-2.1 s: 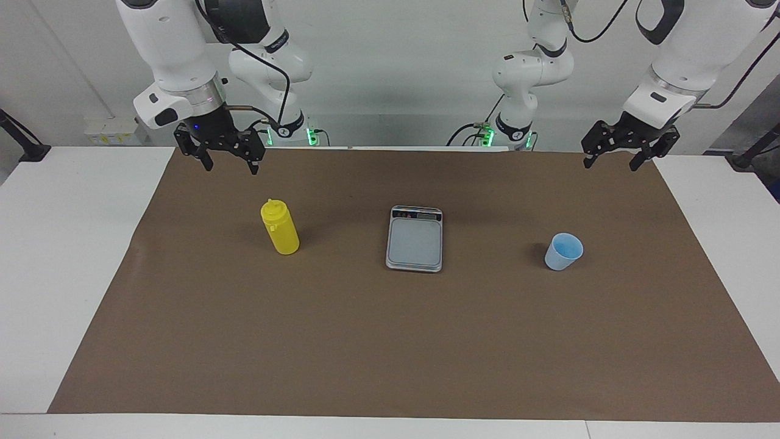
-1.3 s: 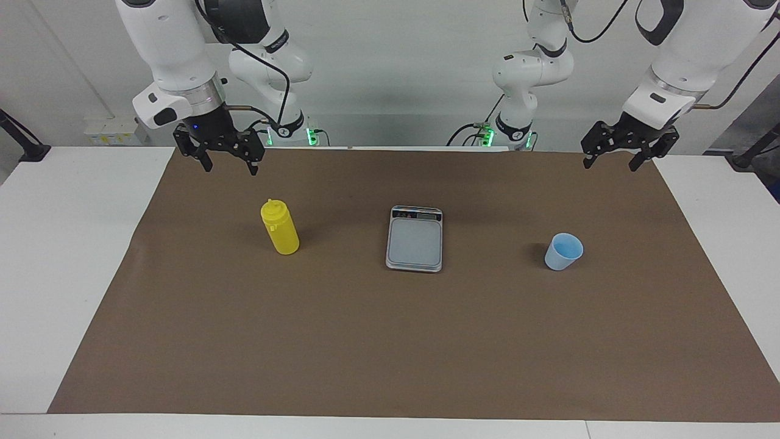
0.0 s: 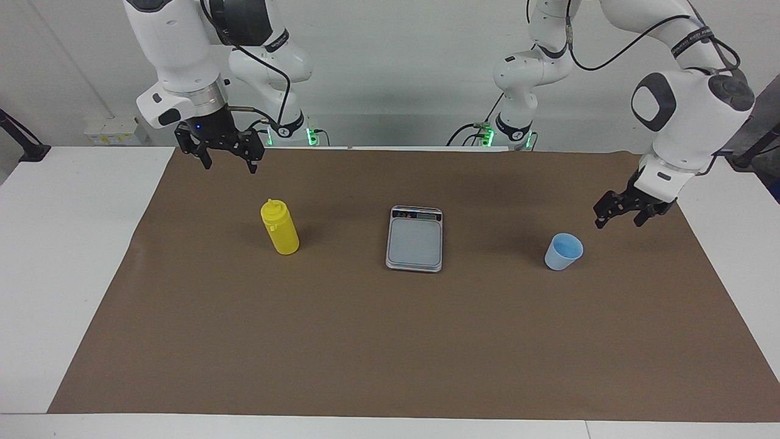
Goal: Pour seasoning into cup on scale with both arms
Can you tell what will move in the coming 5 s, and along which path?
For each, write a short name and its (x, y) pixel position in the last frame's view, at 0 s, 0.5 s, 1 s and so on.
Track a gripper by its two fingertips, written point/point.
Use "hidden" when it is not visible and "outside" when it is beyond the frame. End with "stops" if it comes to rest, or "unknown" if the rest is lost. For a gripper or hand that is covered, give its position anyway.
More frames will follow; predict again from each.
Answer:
blue plastic cup: (563, 251) (563, 251) (563, 251) (563, 251) (564, 252) (544, 243) (485, 224) (438, 222) (423, 230) stops
robot's left gripper: (604, 223)/(640, 220) (582, 244)/(613, 240) (566, 249)/(596, 244) (570, 254)/(582, 252) (588, 250)/(589, 249) (564, 234)/(565, 234) (476, 224)/(478, 223) (440, 230)/(441, 230) (433, 235)/(434, 235) (427, 238)/(440, 237) (474, 218)/(510, 213)

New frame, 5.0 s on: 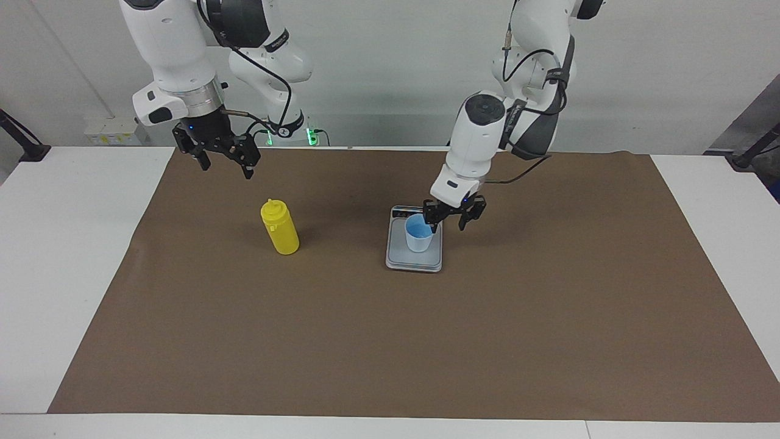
yellow squeeze bottle: (280, 227) (280, 227) (280, 227) (280, 227) (280, 227) (286, 229) (313, 235) (342, 233) (359, 234) (357, 250) (372, 252)
robot's left gripper: (476, 218)/(512, 213) (548, 186)/(588, 185) (582, 165)/(625, 166) (593, 167)/(635, 166) (589, 167)/(630, 165) (590, 158)/(632, 157) stops
robot's right gripper: (206, 169)/(241, 180) (207, 188)/(228, 209) (216, 204)/(226, 230) (229, 220)/(234, 247) (256, 224)/(255, 253) (289, 220)/(291, 248) (316, 230)/(319, 247) (344, 228)/(350, 242) (361, 231)/(371, 243) (349, 250)/(364, 260) (369, 253)/(385, 262)

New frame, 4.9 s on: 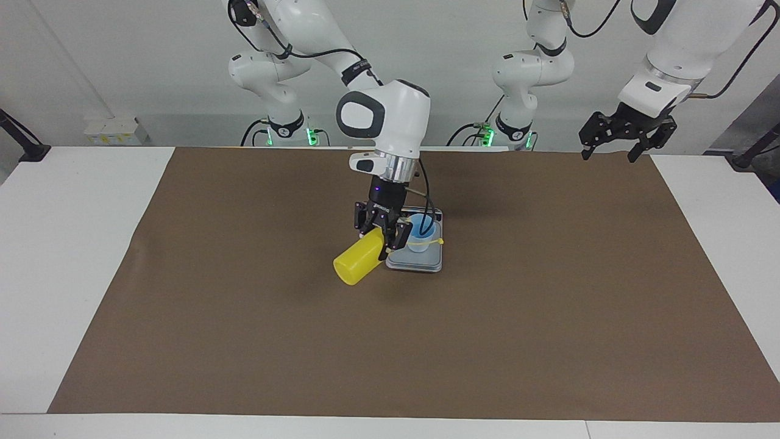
yellow squeeze bottle: (368, 252) (381, 253) (389, 254) (391, 254) (391, 250) (385, 235) (375, 224) (346, 215) (307, 219) (276, 220) (287, 222)
robot's right gripper: (364, 253)/(380, 262) (377, 257)/(395, 267) (383, 256)/(401, 265) (383, 257)/(402, 266) (387, 251)/(404, 260) (381, 232)/(393, 243) (373, 218)/(376, 232) (356, 212)/(355, 229) (312, 215)/(310, 233) (276, 217)/(274, 233) (296, 215)/(296, 233)

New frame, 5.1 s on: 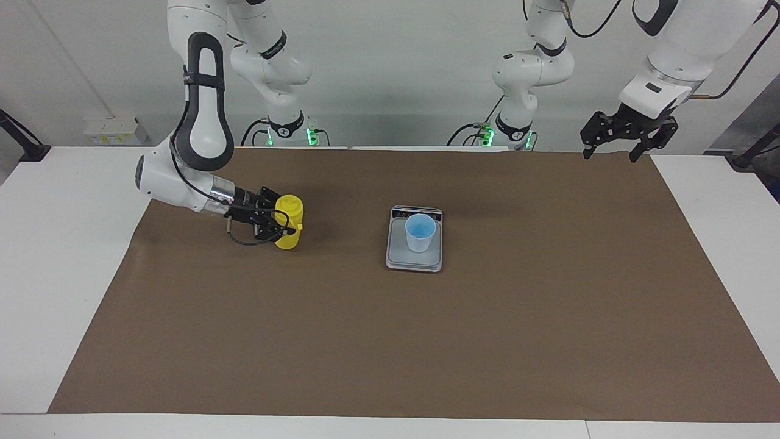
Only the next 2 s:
robot's right gripper: (294, 213)/(294, 234) (269, 206)/(270, 232) (234, 194)/(250, 215) (227, 188)/(263, 197) (213, 169)/(255, 175)

